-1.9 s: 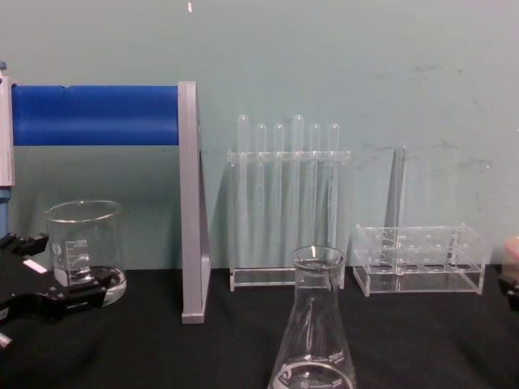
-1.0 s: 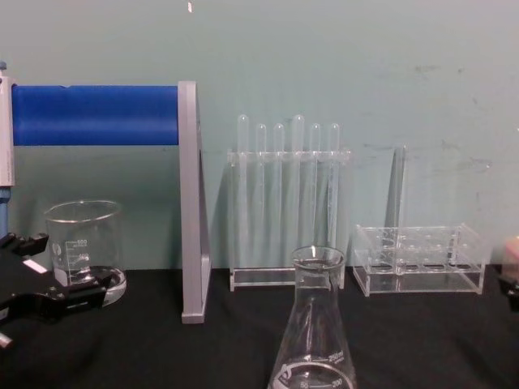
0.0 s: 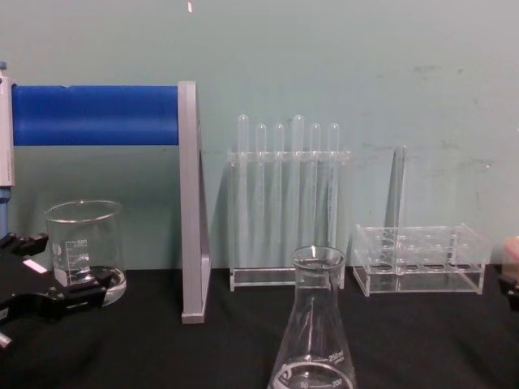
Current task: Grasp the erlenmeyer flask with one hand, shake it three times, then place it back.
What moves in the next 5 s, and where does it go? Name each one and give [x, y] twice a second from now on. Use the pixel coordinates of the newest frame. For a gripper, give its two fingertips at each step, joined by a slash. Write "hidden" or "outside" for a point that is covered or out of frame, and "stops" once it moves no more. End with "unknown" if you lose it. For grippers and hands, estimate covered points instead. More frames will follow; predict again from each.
glass erlenmeyer flask: [314, 348] [314, 348] [314, 348] [314, 348] [314, 348] [314, 348] [314, 348] [314, 348] [314, 348] [318, 340] [328, 320]
robot's right gripper: [504, 278]/outside [501, 284]/outside [479, 305]/outside [403, 327]/[458, 290] [350, 310]/[404, 274] [313, 306]/[366, 269] [292, 303]/[343, 267] [281, 298]/[333, 263] [278, 292]/[330, 259] [281, 290]/[326, 261] [293, 282]/[316, 267]

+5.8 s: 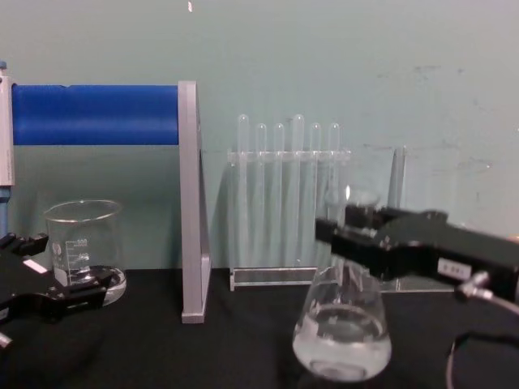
glass erlenmeyer flask: [345, 289] [354, 246] [356, 246] [329, 255] [284, 270] [238, 286] [190, 311] [265, 275] [384, 233] [406, 225] [358, 239]
robot's right gripper: [322, 223]/[347, 212] [333, 177]/[359, 166] [336, 176]/[363, 166] [334, 178]/[360, 167] [317, 184]/[344, 173] [221, 203]/[252, 189] [138, 232]/[174, 212] [233, 201]/[263, 187] [367, 164]/[394, 155] [428, 159]/[456, 152] [344, 165]/[372, 157]

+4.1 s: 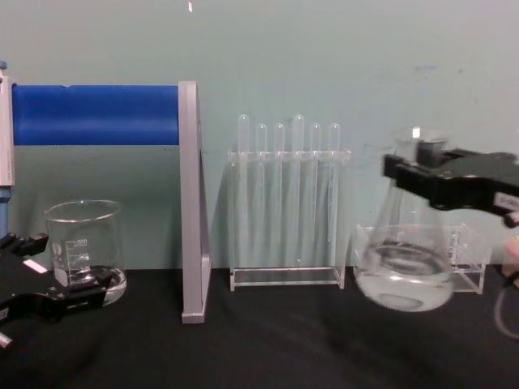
glass erlenmeyer flask: [409, 224] [405, 225] [335, 245] [245, 277] [267, 270] [346, 245] [432, 218] [388, 227] [290, 254] [229, 280] [302, 249]
robot's right gripper: [391, 160]/[419, 152] [422, 160]/[450, 153] [318, 171]/[346, 162] [210, 199]/[241, 185] [224, 199]/[255, 186] [350, 165]/[377, 155] [432, 149]/[460, 142] [380, 160]/[407, 152] [262, 177]/[292, 165] [194, 203]/[226, 187] [277, 179]/[306, 167]

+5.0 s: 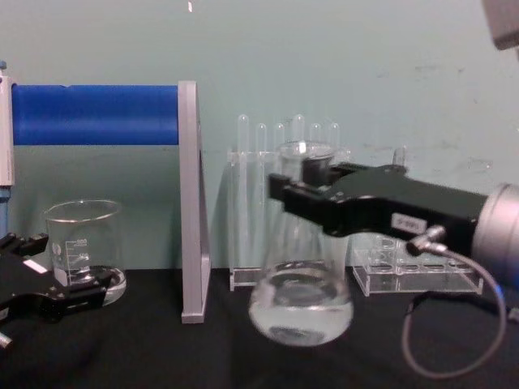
glass erlenmeyer flask: [302, 249] [401, 216] [423, 215] [400, 219] [355, 225] [346, 251] [338, 287] [334, 317] [330, 333] [328, 340] [327, 343]
robot's right gripper: [277, 179]/[306, 167] [386, 151]/[414, 143] [429, 149]/[457, 142] [382, 150]/[410, 143] [337, 155]/[365, 148] [327, 178]/[355, 170] [319, 219]/[345, 209] [314, 250]/[340, 240] [309, 265]/[335, 255] [307, 272]/[333, 262] [305, 277]/[331, 266]

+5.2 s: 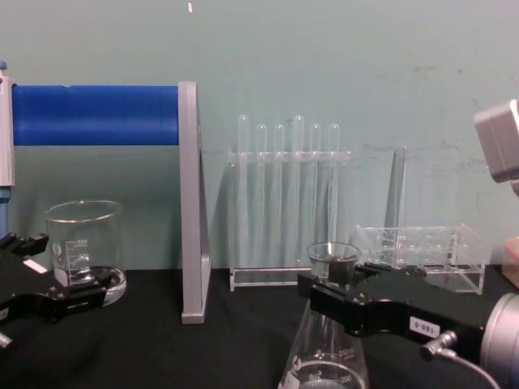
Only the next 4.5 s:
robot's right gripper: [304, 277]/[331, 266] [303, 278]/[331, 266] [290, 284]/[345, 261] [291, 287]/[348, 261] [327, 313]/[378, 278] [391, 303]/[442, 269] [438, 241]/[500, 224] [440, 262]/[503, 243] stops

